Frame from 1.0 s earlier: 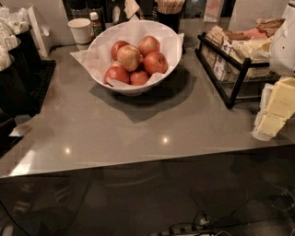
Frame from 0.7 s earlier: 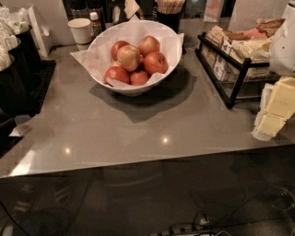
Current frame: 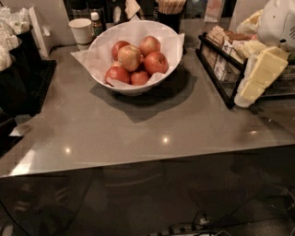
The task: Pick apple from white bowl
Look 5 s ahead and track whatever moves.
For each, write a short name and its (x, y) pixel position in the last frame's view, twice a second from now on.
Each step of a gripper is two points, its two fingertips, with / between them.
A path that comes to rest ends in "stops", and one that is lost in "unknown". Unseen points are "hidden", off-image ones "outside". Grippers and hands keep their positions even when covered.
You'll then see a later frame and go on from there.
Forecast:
robot gripper: (241, 104)/(238, 30) (221, 70)/(223, 5) (213, 58)/(216, 0) (203, 55)/(205, 1) (177, 57)/(176, 5) (166, 60)/(160, 11) (162, 61)/(155, 13) (149, 63)/(145, 17) (136, 69)/(130, 26) (135, 69)/(130, 28) (131, 67)/(128, 34)

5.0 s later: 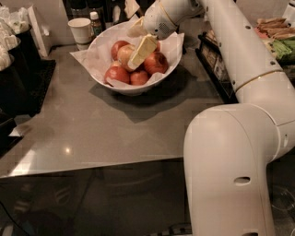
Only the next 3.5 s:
yellow-red apple: (129, 58) (129, 58) (129, 58) (129, 58) (129, 57) (129, 56) (131, 53) (142, 44)
robot gripper: (131, 67)/(128, 34) (136, 71)/(131, 29) (136, 73)/(132, 32) (134, 72)/(130, 38) (131, 70)/(130, 42) (131, 67)/(130, 43) (133, 64)/(132, 40) (144, 58)/(142, 30)

